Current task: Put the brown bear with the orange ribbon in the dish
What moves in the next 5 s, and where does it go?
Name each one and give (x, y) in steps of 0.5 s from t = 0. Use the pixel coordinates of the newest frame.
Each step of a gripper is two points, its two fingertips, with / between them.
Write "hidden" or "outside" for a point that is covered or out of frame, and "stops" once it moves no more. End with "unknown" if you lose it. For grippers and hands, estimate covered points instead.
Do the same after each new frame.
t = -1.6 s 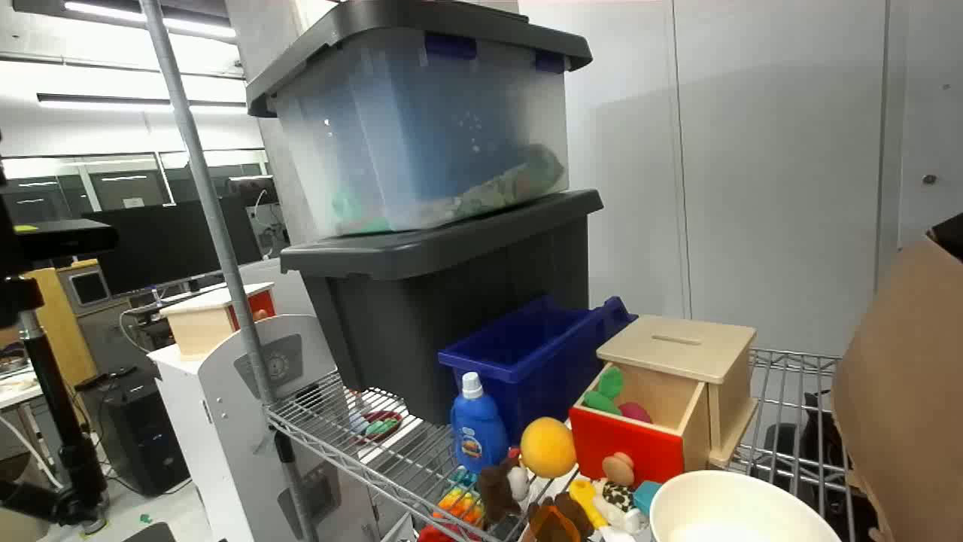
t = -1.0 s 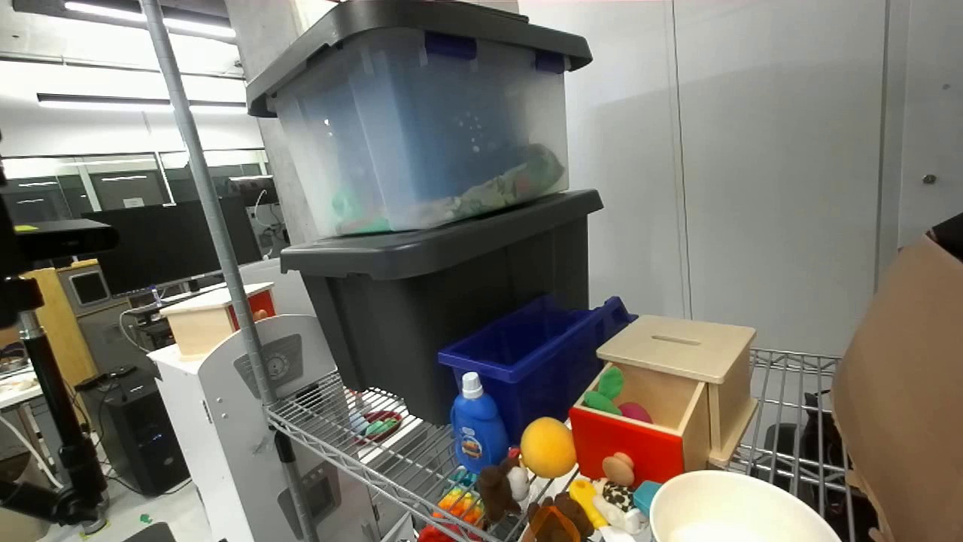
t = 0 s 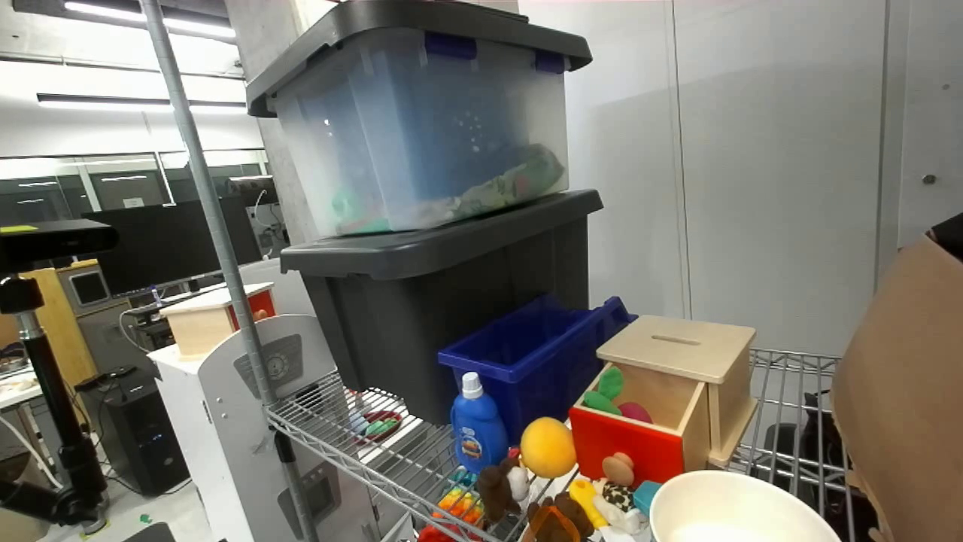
gripper: outside (11, 257)/(36, 242) (237, 261)/(176, 259) (370, 276)/(269, 284) (504, 276)/(376, 299) (551, 260)/(433, 281) (547, 334)/(434, 334) (567, 374)/(456, 366) (560, 410)/(462, 391) (553, 428)/(456, 405) (523, 449)/(430, 423)

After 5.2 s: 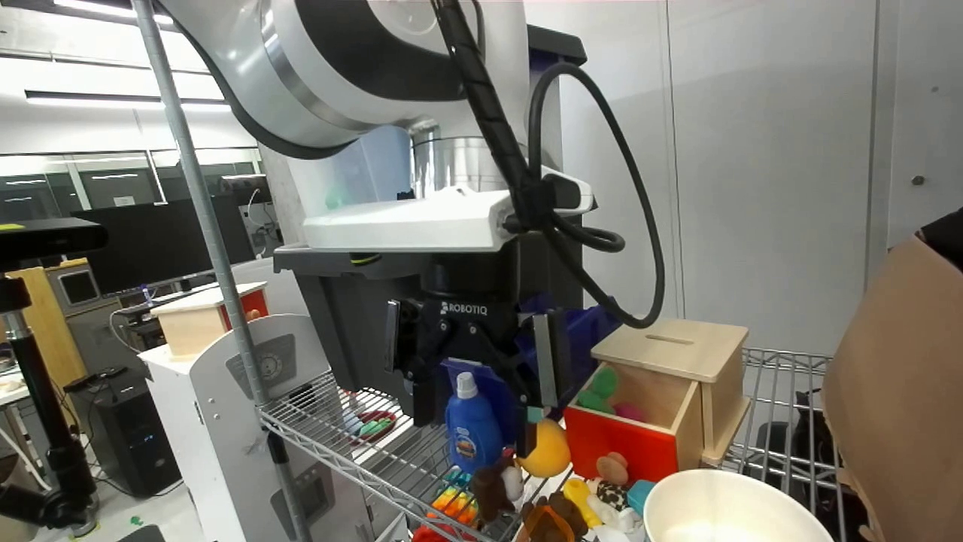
gripper: (521, 451)/(427, 424) (538, 469)/(439, 437) (556, 441)/(457, 420) (551, 442)/(463, 428) (563, 453)/(477, 438) (556, 454)/(476, 441) (548, 458)/(469, 445) (549, 467)/(471, 453) (546, 481)/(467, 464) (546, 513)/(463, 491) (563, 529)/(476, 502)

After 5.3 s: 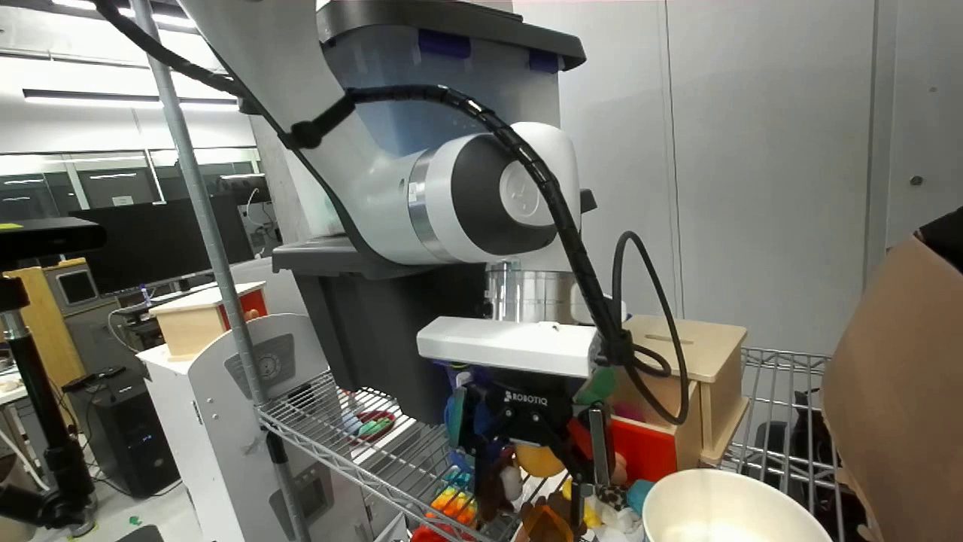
brown bear with orange ribbon: (557, 522) (557, 522) (557, 522) (557, 522) (557, 522) (557, 523) (558, 524) (555, 521) (541, 522) (536, 529) (540, 538)
gripper: (572, 520)/(485, 494) (581, 510)/(493, 486) (587, 514)/(500, 491) (595, 517)/(509, 495) (582, 520)/(532, 507) (565, 517)/(553, 514) (564, 516)/(552, 514) (560, 516)/(548, 513) (545, 519)/(534, 516) (530, 532)/(517, 527) (547, 540)/(532, 536)

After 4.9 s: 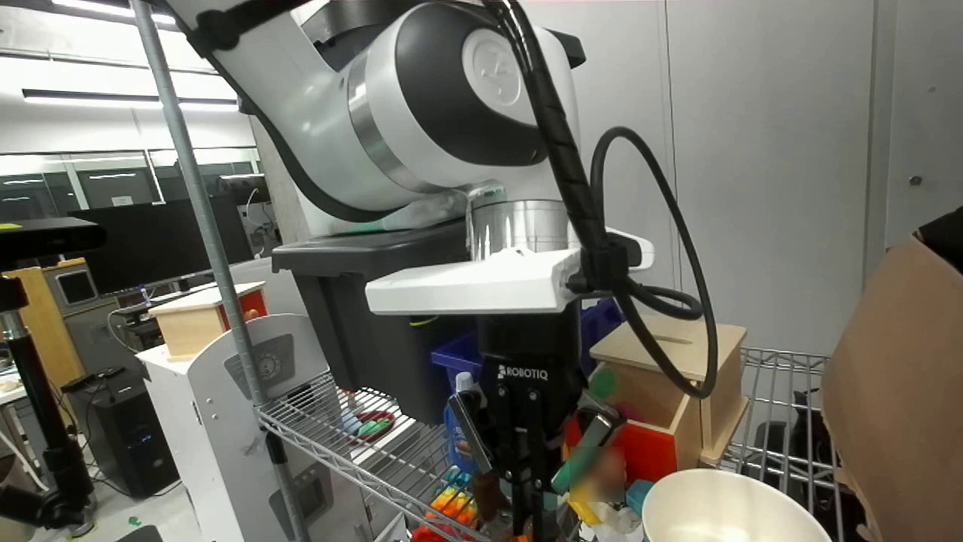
brown bear with orange ribbon: (534, 538) (576, 540) (611, 540) (656, 539) (697, 533) (741, 528) (769, 513) (769, 452) (742, 437) (727, 451) (728, 470)
gripper: (542, 540)/(528, 536) outside outside outside (708, 527)/(685, 523) (757, 524)/(733, 520) (778, 492)/(754, 490) (775, 426)/(755, 427) (744, 417)/(726, 418) (728, 432)/(711, 432) (751, 445)/(702, 443)

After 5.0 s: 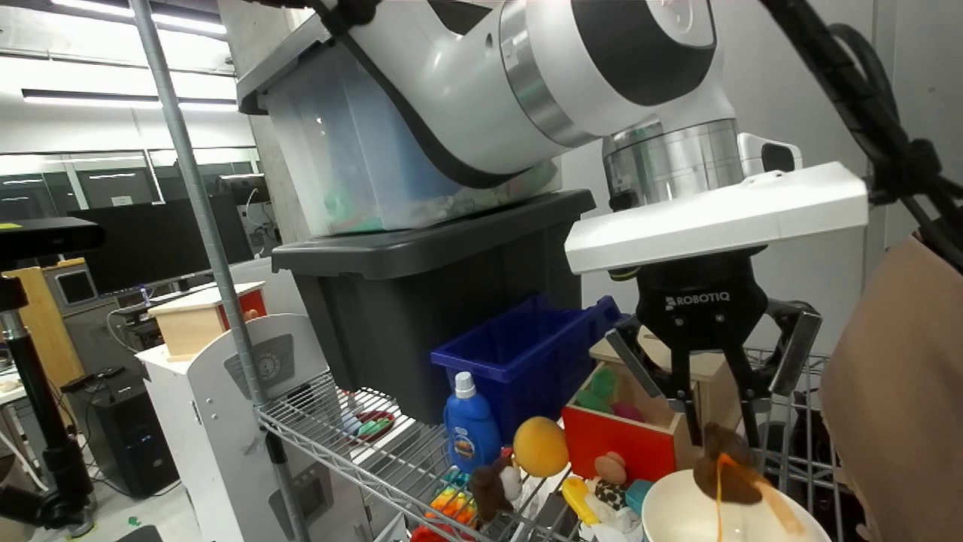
brown bear with orange ribbon: (728, 470) (690, 539) stops
gripper: (751, 445)/(702, 443) (786, 433)/(666, 429) (770, 433)/(643, 429) (745, 446)/(623, 438) (689, 414)/(576, 410) (641, 388)/(534, 384) (612, 374)/(513, 372) (595, 353)/(503, 355) (598, 362)/(505, 363) (594, 373)/(500, 371) (582, 378)/(489, 374)

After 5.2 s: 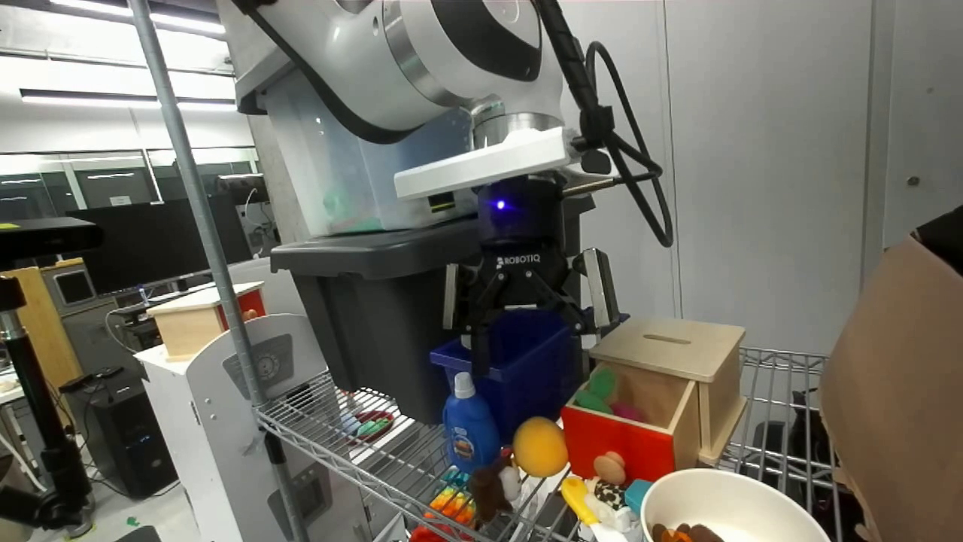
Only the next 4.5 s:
gripper: (580, 382)/(487, 377) (577, 397)/(487, 387) (552, 357)/(472, 356) (537, 342)/(465, 345) (541, 367)/(465, 366) (531, 433)/(449, 412) (528, 497)/(438, 451) outside/(403, 495) (497, 476)/(409, 432) (491, 460)/(405, 421)

